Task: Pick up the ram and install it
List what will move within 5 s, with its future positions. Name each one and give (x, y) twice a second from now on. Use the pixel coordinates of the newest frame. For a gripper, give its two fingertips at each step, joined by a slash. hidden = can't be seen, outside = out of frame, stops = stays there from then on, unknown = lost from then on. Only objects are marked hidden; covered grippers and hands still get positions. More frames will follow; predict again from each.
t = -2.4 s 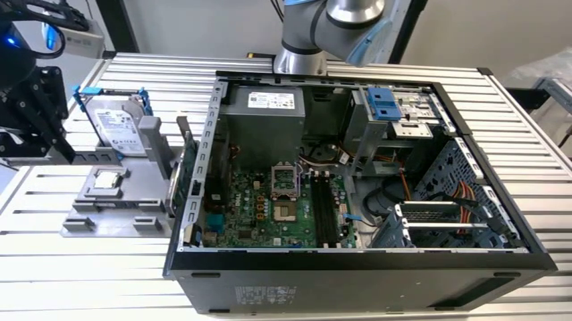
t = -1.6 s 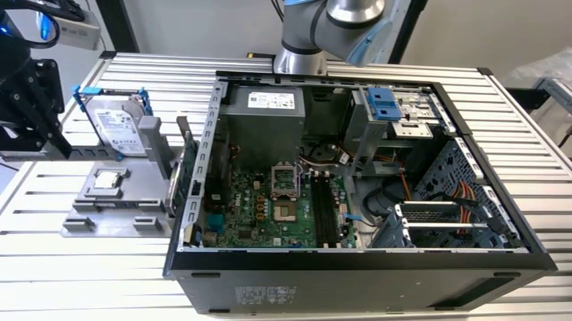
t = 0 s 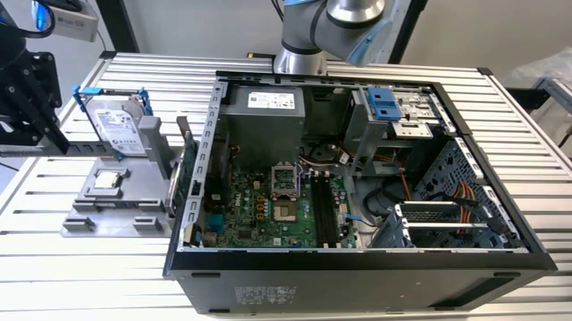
RAM stick: (55, 149) (61, 149) (67, 149) (73, 149) (79, 149) (86, 149) (94, 149) (104, 149) (114, 149) (123, 149) (131, 150)
gripper: (60, 149)/(60, 149) (65, 149)/(65, 149) (70, 149)/(70, 149) (76, 150)/(76, 150) (84, 150)/(84, 150) (92, 150)/(92, 150) (100, 150)/(100, 150) (110, 150)/(110, 150) (118, 150)/(118, 150) (127, 150)/(127, 150) (135, 150)/(135, 150)

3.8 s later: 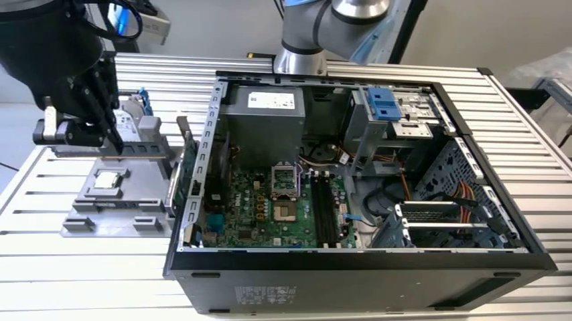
RAM stick: (111, 149) (119, 149) (128, 149) (136, 150) (143, 150) (151, 150) (158, 151) (167, 151) (176, 151) (185, 151) (194, 151)
gripper: (115, 150)/(115, 150) (123, 150)/(123, 150) (131, 150)/(131, 150) (139, 150)/(139, 150) (148, 150)/(148, 150) (157, 150)/(157, 150) (165, 151)/(165, 151) (173, 151)/(173, 151) (183, 151)/(183, 151) (192, 151)/(192, 151) (202, 151)/(202, 151)

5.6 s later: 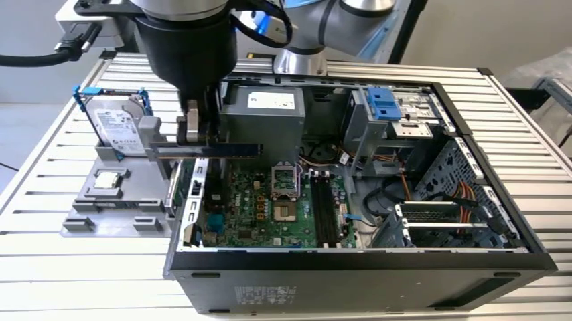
RAM stick: (206, 151) (216, 151) (225, 151) (234, 151) (242, 151) (251, 151) (261, 151) (271, 151) (284, 150) (294, 150) (302, 149)
gripper: (212, 151)/(212, 151) (221, 151)/(221, 151) (230, 151)/(230, 151) (239, 151)/(239, 151) (248, 151)/(248, 151) (257, 152)/(257, 152) (267, 152)/(267, 152) (278, 152)/(278, 152) (290, 152)/(290, 152) (303, 152)/(303, 152) (314, 152)/(314, 152)

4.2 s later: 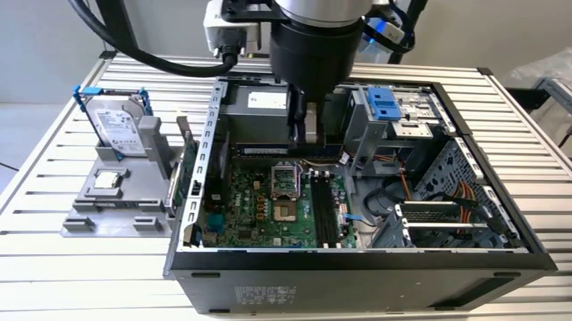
RAM stick: (289, 150) (297, 150) (305, 149) (313, 149) (321, 149) (324, 148) (328, 146) (330, 144) (330, 139) (334, 136) (337, 135)
gripper: (295, 152)/(295, 152) (308, 152)/(308, 152) (317, 152)/(317, 152) (321, 152)/(321, 152) (326, 151)/(326, 151) (331, 150)/(331, 150) (335, 149)/(335, 149) (335, 146)/(335, 146) (334, 141)/(334, 141) (338, 137)/(338, 137) (342, 136)/(342, 136)

